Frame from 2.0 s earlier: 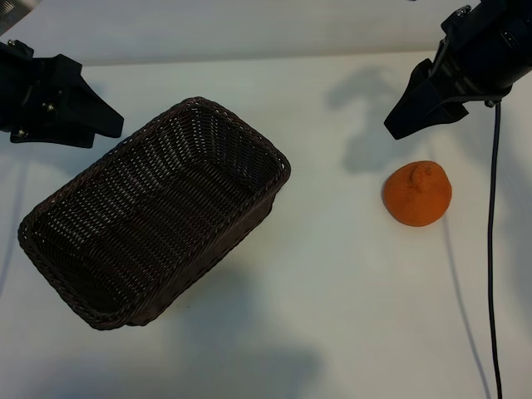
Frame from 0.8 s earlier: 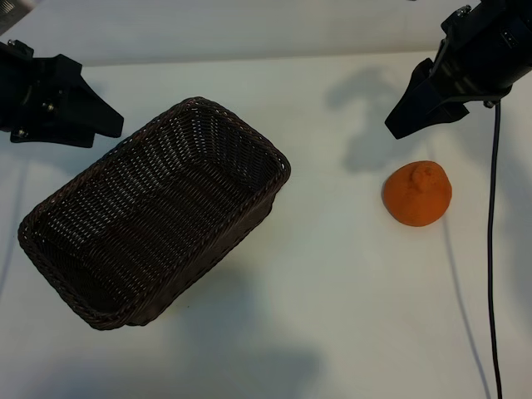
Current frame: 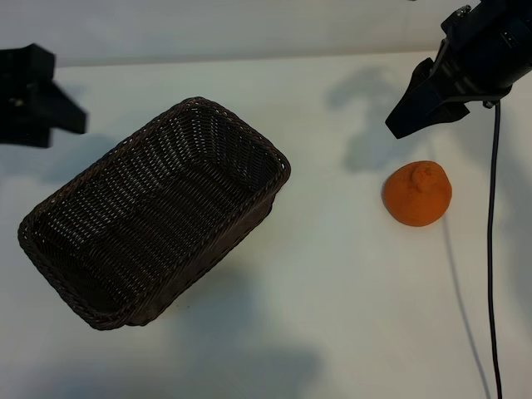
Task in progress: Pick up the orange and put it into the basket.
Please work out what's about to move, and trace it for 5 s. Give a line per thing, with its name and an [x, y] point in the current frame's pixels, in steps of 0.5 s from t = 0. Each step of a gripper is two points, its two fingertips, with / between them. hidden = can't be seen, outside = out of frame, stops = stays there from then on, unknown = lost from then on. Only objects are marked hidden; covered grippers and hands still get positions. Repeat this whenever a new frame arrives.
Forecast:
dark brown wicker basket: [155, 213] [155, 213] [155, 213] [155, 213] [155, 213] [155, 213] [155, 213] [155, 213] [159, 212] [181, 208] [182, 206]
robot's left gripper: [49, 137]/[83, 124] outside outside outside/[16, 213] outside/[16, 211] outside/[16, 242] outside/[23, 240] [2, 266]/[41, 241] [46, 267]/[80, 244] [65, 259]/[78, 250] [65, 258]/[77, 249]

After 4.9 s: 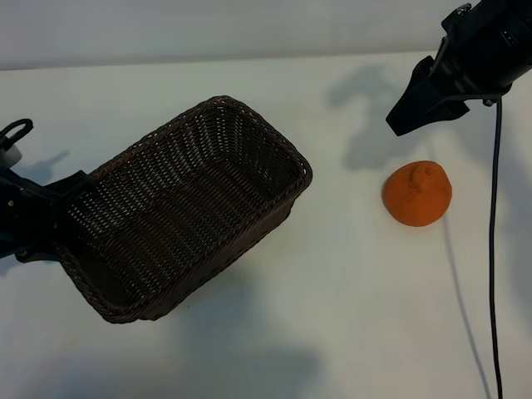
dark brown wicker basket: [183, 209] [177, 195] [171, 181] [181, 173] [181, 185] [204, 169] [216, 136] [231, 136] [247, 156] [249, 162] [251, 168]
robot's left gripper: [65, 259]/[78, 251] [54, 226]/[66, 219] [34, 170]/[47, 165] [52, 157]/[64, 154] [57, 158]/[68, 156] [81, 156]/[92, 153] [100, 120]/[110, 116] [129, 130]/[139, 127] [141, 142]/[150, 139] [145, 154]/[154, 150] [149, 157]/[158, 154]

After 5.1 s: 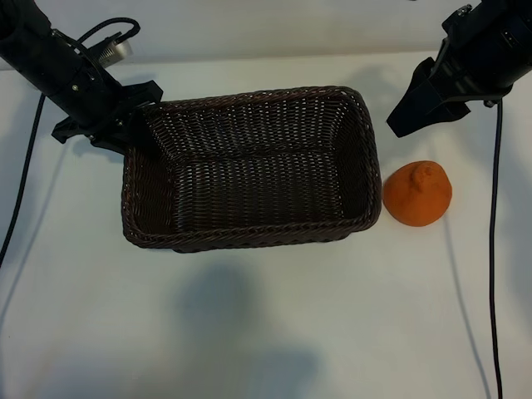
robot's left gripper: [149, 157]/[158, 154] [145, 159]/[154, 156] [146, 166]/[155, 163] [146, 166]/[155, 163] [146, 166]/[156, 162] [141, 166]/[166, 157] [138, 156]/[164, 146] [120, 136]/[149, 127] [99, 100]/[130, 92] [110, 104]/[139, 96] [105, 135]/[135, 129]

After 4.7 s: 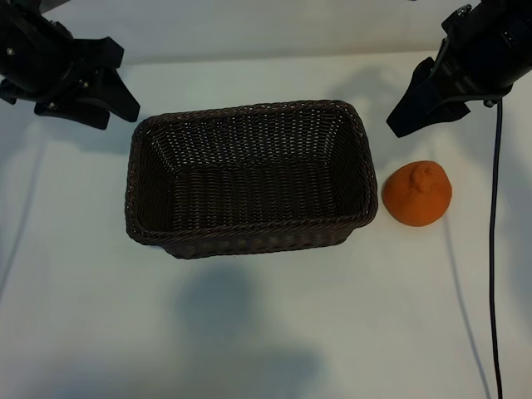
robot's left gripper: [107, 121]/[137, 113] [107, 136]/[136, 129] [108, 136]/[137, 129] [109, 135]/[136, 129] [110, 135]/[135, 129] stops
robot's right gripper: [395, 127]/[416, 113] [395, 127]/[416, 113] [396, 127]/[417, 114] [426, 133]/[447, 116] [429, 133]/[453, 117] [420, 163]/[444, 152] [419, 165]/[449, 151] [423, 160]/[455, 145] [422, 159]/[454, 145] [412, 187]/[443, 175] [420, 193]/[436, 187]

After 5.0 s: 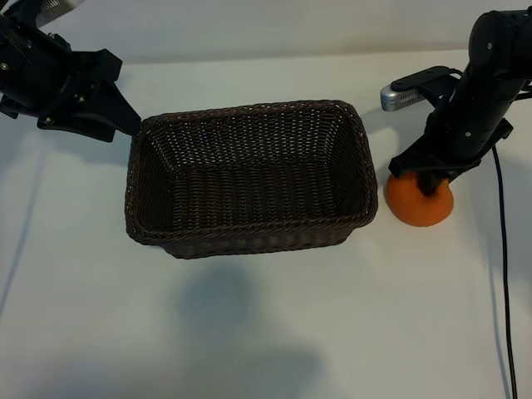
orange: [420, 195] [429, 173] [441, 149] [438, 137] [402, 134] [352, 131] [303, 128] [284, 139] [285, 161] [286, 183] [287, 192]
robot's right gripper: [422, 193]/[434, 189] [430, 177]/[435, 175] [449, 136]/[454, 134] [444, 126]/[449, 124] [422, 116]/[426, 114] [338, 114]/[342, 111] [291, 115]/[295, 111] [286, 154]/[290, 151] [283, 167]/[286, 164] [280, 166]/[287, 160] [269, 173]/[294, 153]

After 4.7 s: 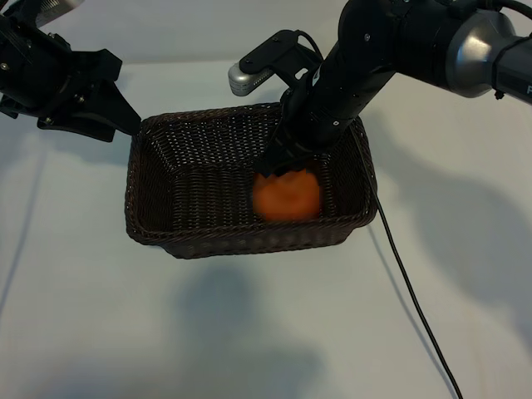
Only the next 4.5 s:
robot's right gripper: [273, 171]/[292, 155] [269, 169]/[293, 148] [281, 157]/[303, 136] [291, 152]/[313, 130] [367, 126]/[392, 111] [437, 84]/[466, 73] [451, 68]/[482, 57] [457, 103]/[487, 92] stops

